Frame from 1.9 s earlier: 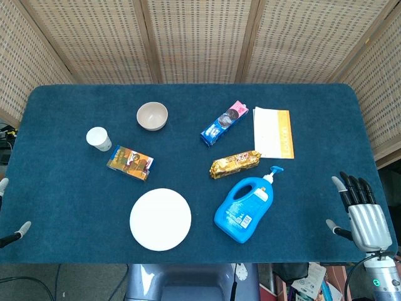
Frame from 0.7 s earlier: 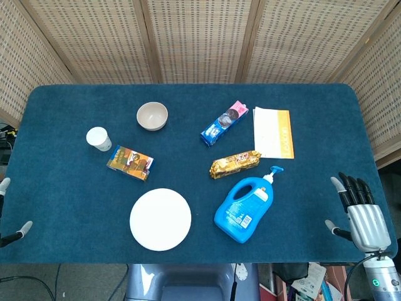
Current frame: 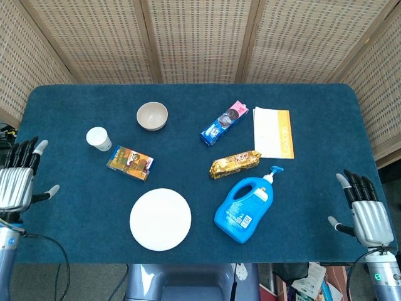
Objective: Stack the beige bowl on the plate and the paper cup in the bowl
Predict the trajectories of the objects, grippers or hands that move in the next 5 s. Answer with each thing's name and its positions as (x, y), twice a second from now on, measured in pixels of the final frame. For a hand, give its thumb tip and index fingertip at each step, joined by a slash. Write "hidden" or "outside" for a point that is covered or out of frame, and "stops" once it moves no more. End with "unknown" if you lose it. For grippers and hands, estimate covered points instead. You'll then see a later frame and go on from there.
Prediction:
beige bowl: (152, 116) (152, 116) (152, 116) (152, 116) (152, 116) (152, 116) (152, 117) (152, 119) (153, 115) (158, 115) (165, 133)
left robot hand: (58, 186)/(46, 141) (85, 152)/(84, 117) (100, 142)/(105, 110) (133, 132)/(135, 111) (143, 134)/(145, 116) (146, 135)/(147, 117) (146, 136)/(148, 120) (146, 136)/(148, 121) (147, 133)/(149, 119) (151, 133)/(153, 120) (154, 149)/(157, 140)
right robot hand: (329, 218)/(337, 174) (334, 214)/(345, 172) (340, 214)/(352, 171) (345, 212)/(360, 169) (348, 211)/(366, 168) (351, 210)/(370, 168) (353, 209)/(374, 167) (352, 209)/(374, 167) (351, 209)/(372, 167) (350, 210)/(370, 168) (349, 210)/(369, 168)

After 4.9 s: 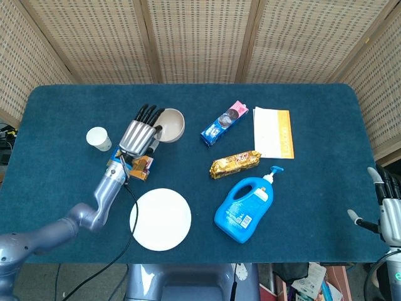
beige bowl: (167, 125) (156, 165) (153, 195) (161, 209) (160, 216) (158, 215) (157, 216) stops
left robot hand: (157, 141)/(159, 132) (142, 180)/(146, 171) (139, 208)/(144, 200) (146, 221)/(153, 212) (145, 227)/(153, 219) (144, 226)/(151, 218) (139, 228)/(151, 215) (122, 205)/(132, 187) (92, 168)/(97, 150) (81, 151)/(85, 136) (86, 149)/(90, 135)
right robot hand: (348, 210)/(368, 168) (350, 210)/(371, 168) (351, 210)/(372, 168) (352, 210)/(374, 168) (352, 210)/(375, 168) (353, 210)/(376, 168) (353, 210)/(377, 168) (352, 210)/(376, 168) (350, 210)/(372, 168) (348, 211)/(369, 169) (347, 211)/(367, 169)

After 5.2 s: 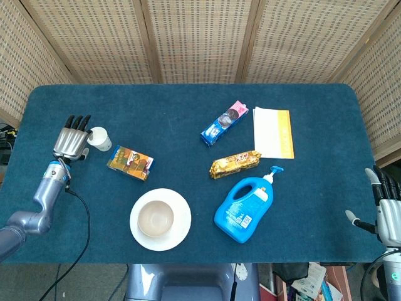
white paper cup: (98, 139) (98, 141) (104, 144) (117, 155) (132, 181) (143, 199) (148, 211) (148, 214) (151, 214) (152, 214) (155, 216)
left robot hand: (88, 149)/(91, 135) (97, 152)/(100, 139) (100, 154)/(103, 141) (111, 165)/(115, 151) (122, 192)/(130, 178) (133, 209)/(144, 196) (137, 221)/(150, 209) (138, 223)/(151, 212) (141, 223)/(155, 211) (141, 222)/(156, 210) (141, 221)/(157, 208)
right robot hand: (347, 211)/(366, 169) (347, 211)/(367, 169) (347, 211)/(368, 169) (347, 211)/(368, 169) (349, 210)/(371, 168) (352, 210)/(375, 168) (354, 209)/(378, 167) (355, 209)/(380, 167) (356, 208)/(382, 167) (357, 208)/(385, 167) (358, 208)/(387, 166)

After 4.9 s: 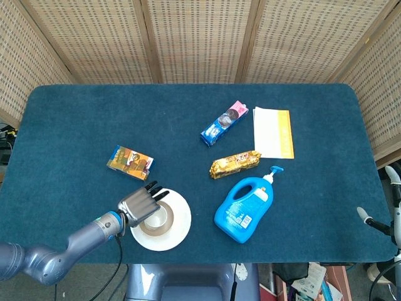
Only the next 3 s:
left robot hand: (142, 221)/(158, 209) (138, 220)/(154, 207) (137, 217)/(155, 202) (136, 216)/(153, 200) (117, 207)/(129, 175) (83, 208)/(85, 163) (53, 217)/(43, 173)
right robot hand: (358, 208)/(387, 166) (358, 208)/(387, 166) (357, 208)/(385, 166) (356, 208)/(384, 166) (355, 210)/(378, 168) (351, 213)/(369, 171) (347, 214)/(362, 172)

